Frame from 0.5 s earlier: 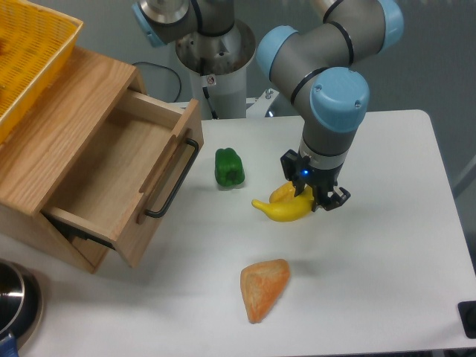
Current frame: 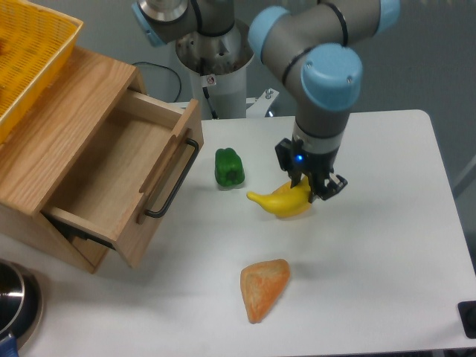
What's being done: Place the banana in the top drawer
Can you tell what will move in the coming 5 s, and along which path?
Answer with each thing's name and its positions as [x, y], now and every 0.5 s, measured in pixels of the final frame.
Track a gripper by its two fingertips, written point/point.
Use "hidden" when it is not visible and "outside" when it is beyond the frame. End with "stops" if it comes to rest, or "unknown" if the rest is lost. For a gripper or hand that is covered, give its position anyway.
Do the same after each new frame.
yellow banana: [289, 197] [240, 171] [192, 144] [147, 147] [120, 158] [112, 164] [108, 166] [106, 165] [119, 171] [138, 168] [143, 166]
gripper: [305, 196]/[305, 196] [267, 157]/[267, 157] [206, 132]/[206, 132] [164, 140]/[164, 140] [136, 155]/[136, 155] [126, 161]/[126, 161] [124, 164]/[122, 163] [130, 166]/[115, 159] [135, 168]/[110, 157] [142, 167]/[114, 154] [164, 157]/[120, 139]

